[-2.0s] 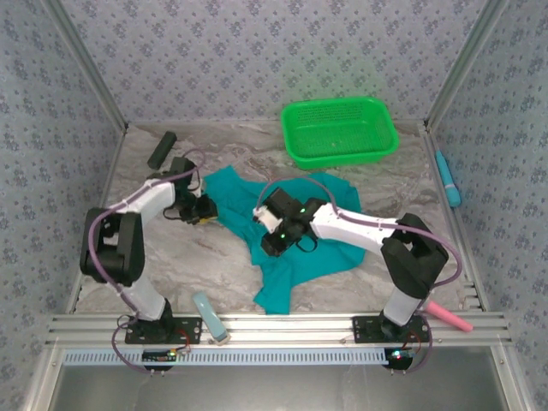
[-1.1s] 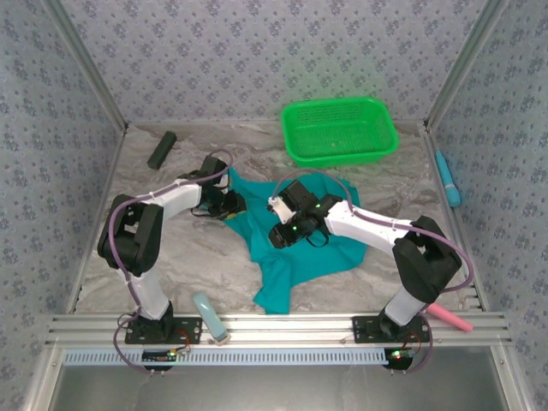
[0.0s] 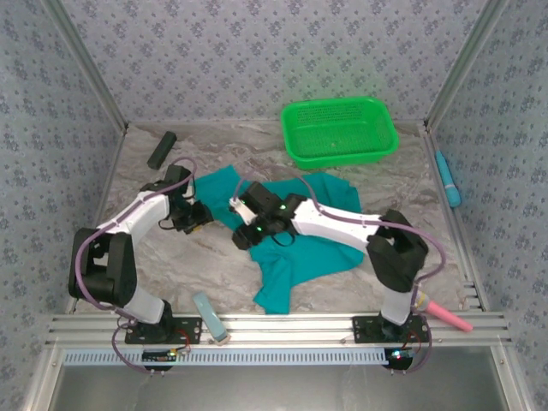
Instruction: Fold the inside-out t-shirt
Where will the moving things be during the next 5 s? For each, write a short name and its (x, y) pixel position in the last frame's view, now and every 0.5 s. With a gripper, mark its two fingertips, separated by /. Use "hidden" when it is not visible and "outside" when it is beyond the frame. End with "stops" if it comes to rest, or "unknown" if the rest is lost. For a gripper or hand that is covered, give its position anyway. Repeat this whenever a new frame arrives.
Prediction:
teal t-shirt: (288, 227) (289, 226) (289, 226) (287, 228) (284, 230) (281, 230) (276, 229) (272, 227) (268, 226) (267, 223) (262, 215)
robot's left gripper: (200, 227)/(209, 223) (194, 206)/(203, 199) (196, 203)/(204, 196) (197, 202)/(202, 198) (197, 199)/(202, 196) (197, 197)/(205, 191) (198, 191)/(198, 191) (198, 180)/(204, 176) (192, 188)/(199, 183) (205, 193)/(212, 189) (215, 167)/(223, 164)
robot's right gripper: (239, 241)/(248, 234) (222, 224)/(233, 220) (225, 222)/(237, 219) (210, 228)/(213, 226) (190, 252)/(199, 245) (218, 218)/(227, 210) (215, 225)/(216, 224) (171, 241)/(176, 233) (225, 245)/(233, 235) (230, 266)/(230, 265) (173, 261)/(180, 253)

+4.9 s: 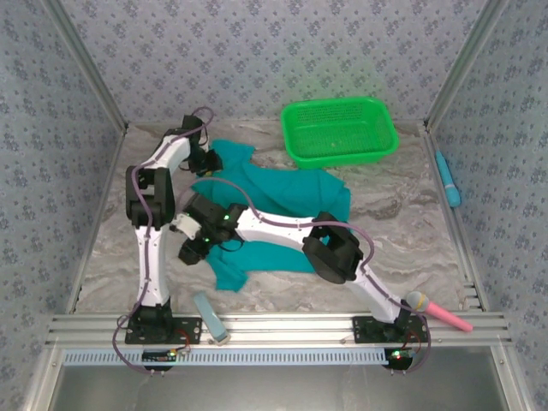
teal t-shirt: (264, 216) (258, 215) (256, 214) (250, 214) (245, 214) stops
robot's left gripper: (212, 174)/(219, 171) (209, 172)/(217, 169) (207, 223)/(213, 220) (188, 210)/(196, 207) (218, 224)/(227, 222) (211, 231)/(220, 229) (231, 238)/(240, 238) (232, 240)/(241, 240) (232, 238)/(241, 238) (236, 240)/(246, 240) (270, 249)/(278, 252)
robot's right gripper: (183, 260)/(188, 253) (215, 249)/(223, 243) (291, 245)/(301, 244) (317, 225)/(332, 227) (308, 252)/(316, 254) (311, 211)/(319, 215) (320, 257)/(334, 262) (296, 246)/(309, 247) (282, 252)/(285, 252) (301, 248)/(316, 249) (302, 260)/(313, 262)

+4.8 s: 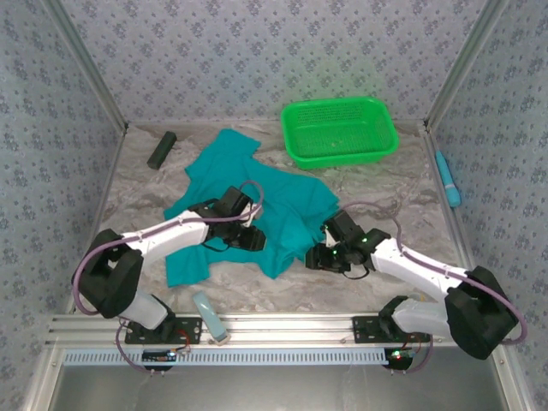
teal t-shirt: (245, 212) (245, 212) (250, 220) (253, 226) (255, 226) (263, 231) (274, 239) (273, 242) (272, 233) (272, 218) (272, 218)
robot's left gripper: (253, 244)/(262, 245) (280, 257)/(287, 261) (293, 265)/(293, 266) (274, 259)/(280, 262) (298, 278)/(301, 286) (300, 294)/(301, 297) (322, 303)/(321, 309) (288, 235)/(294, 242) (243, 205)/(252, 207) (230, 198)/(240, 197) (200, 230)/(217, 222)
robot's right gripper: (308, 264)/(320, 266) (302, 254)/(303, 254) (308, 239)/(313, 240) (326, 247)/(341, 250) (342, 210)/(352, 213) (345, 210)/(345, 211) (360, 177)/(371, 179) (342, 231)/(353, 235) (347, 234)/(352, 235) (341, 195)/(352, 197) (345, 233)/(361, 245)

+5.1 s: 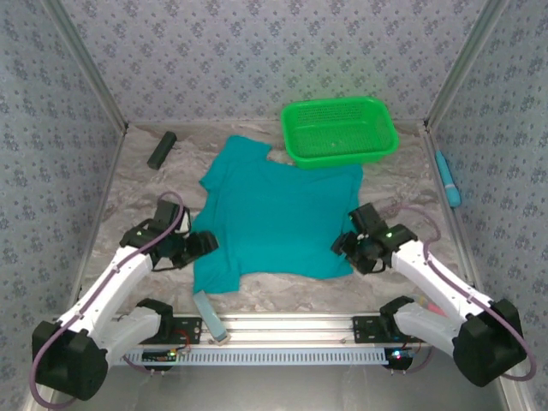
teal t-shirt: (272, 218) (272, 218) (272, 217) (277, 220) (281, 236) (292, 226) (292, 224) (291, 223) (290, 223) (278, 219) (269, 216)
robot's left gripper: (197, 256)/(215, 247) (198, 275)/(211, 265) (186, 289)/(199, 280) (202, 270)/(202, 270) (197, 293)/(198, 293) (217, 248)/(217, 248) (218, 231)/(233, 213) (222, 255)/(238, 244) (223, 270)/(227, 267) (209, 263)/(209, 263) (196, 260)/(198, 258)
robot's right gripper: (336, 251)/(351, 263) (334, 270)/(344, 280) (340, 267)/(346, 275) (354, 273)/(355, 273) (371, 275)/(371, 275) (377, 257)/(378, 259) (361, 222)/(371, 232) (364, 243)/(378, 254) (373, 251)/(384, 258) (378, 237)/(378, 237) (369, 219)/(374, 219)

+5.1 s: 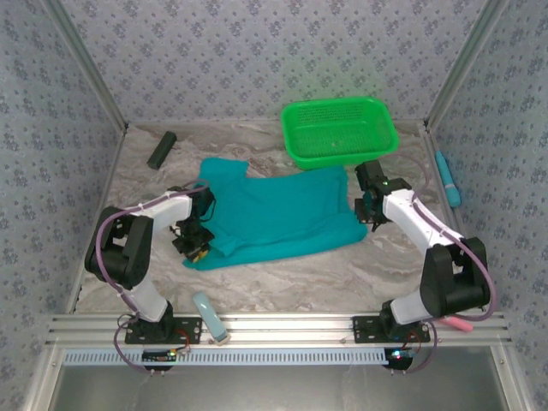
teal t-shirt: (268, 216) (267, 216) (269, 216) (269, 216) (268, 217) (266, 218) (265, 219) (263, 220) (262, 220) (263, 221) (265, 227)
robot's left gripper: (196, 260)/(200, 258) (197, 262)/(203, 257) (201, 259)/(201, 259) (199, 259)/(202, 258) (193, 263)/(197, 260) (191, 266)/(195, 263) (180, 271)/(192, 261) (180, 275)/(190, 266) (174, 270)/(186, 260) (193, 235)/(206, 228) (191, 215)/(210, 207)
robot's right gripper: (367, 217)/(374, 217) (356, 238)/(368, 244) (364, 239)/(365, 239) (373, 223)/(382, 225) (252, 242)/(259, 231) (226, 238)/(231, 227) (246, 203)/(255, 194) (217, 227)/(224, 215) (259, 202)/(271, 196) (325, 237)/(331, 239) (339, 256)/(351, 264)

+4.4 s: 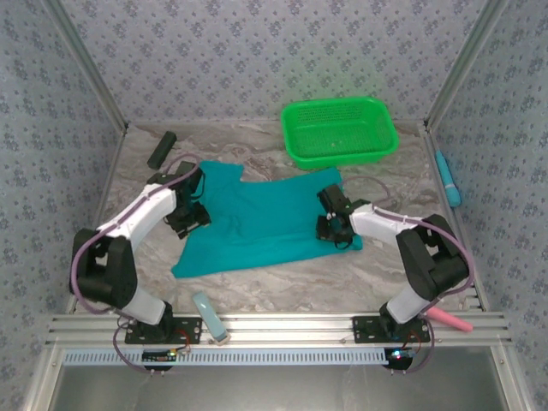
teal t-shirt: (262, 220) (265, 226) (268, 231) (270, 235) (270, 235) (271, 234) (271, 244) (275, 251) stops
robot's left gripper: (189, 234)/(202, 226) (194, 225)/(209, 220) (204, 169)/(222, 163) (217, 169)/(232, 168) (228, 169)/(232, 169) (228, 159)/(228, 159) (235, 198)/(235, 198) (212, 210)/(223, 222) (203, 213)/(216, 206) (209, 214)/(219, 206) (210, 213)/(212, 212)
robot's right gripper: (322, 235)/(328, 236) (330, 262)/(341, 268) (354, 206)/(369, 212) (351, 194)/(364, 196) (354, 198)/(354, 198) (355, 188)/(355, 188) (364, 232)/(365, 232) (352, 234)/(365, 237) (255, 204)/(262, 191) (242, 217)/(243, 210) (247, 227)/(247, 227)

